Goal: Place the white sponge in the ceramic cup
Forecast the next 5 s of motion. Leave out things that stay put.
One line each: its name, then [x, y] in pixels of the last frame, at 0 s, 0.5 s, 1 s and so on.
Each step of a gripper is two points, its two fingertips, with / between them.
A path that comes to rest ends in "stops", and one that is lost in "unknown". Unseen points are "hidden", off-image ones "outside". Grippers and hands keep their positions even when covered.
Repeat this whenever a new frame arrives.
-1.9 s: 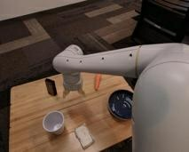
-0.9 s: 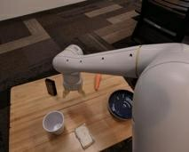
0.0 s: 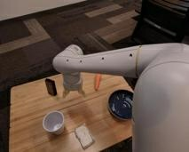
robot's right gripper: [66, 100]/[84, 98] [66, 100]/[84, 98] [66, 100]/[84, 98] [66, 101]/[85, 98] [63, 107]/[82, 102] [65, 118]/[85, 111] [65, 118]/[84, 111] [71, 118]/[90, 112] [76, 125]/[94, 118] [76, 130]/[93, 119] [66, 137]/[82, 123]

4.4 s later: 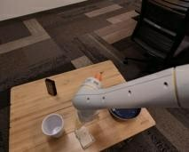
white sponge: [84, 136] [84, 136] [84, 136] [84, 136] [84, 136] [84, 136] [84, 135] [83, 131] [84, 118] hidden hidden
robot's right gripper: [78, 130]/[95, 119] [66, 136]/[82, 122] [71, 136]/[88, 124] [74, 135]/[90, 124] [70, 138]/[86, 126] [72, 140]/[88, 128] [79, 134]/[84, 130] [79, 125]/[80, 124] [80, 113]/[81, 112] [76, 97]/[77, 96] [63, 95]/[64, 94]

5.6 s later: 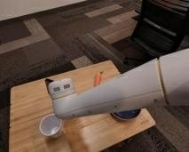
white sponge: hidden hidden hidden [44, 94] [44, 103] [44, 106] [41, 106] [39, 106] [37, 106] [34, 106] [32, 112]
robot's right gripper: [61, 95]/[63, 94] [48, 94]/[49, 93] [42, 93]/[43, 91] [39, 93]/[40, 92] [38, 107]/[39, 106] [39, 107]/[40, 106] [33, 108]/[34, 107] [32, 109]/[33, 107] [31, 108]/[31, 107] [26, 109]/[27, 107] [25, 115]/[25, 114]

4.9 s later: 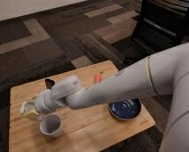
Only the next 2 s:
white sponge: [32, 111] [34, 115] [35, 118] [39, 119] [40, 119]
robot's right gripper: [24, 114]/[25, 113] [26, 121]/[27, 119] [30, 121]/[30, 119] [32, 123]/[36, 115] [28, 135]/[41, 105]

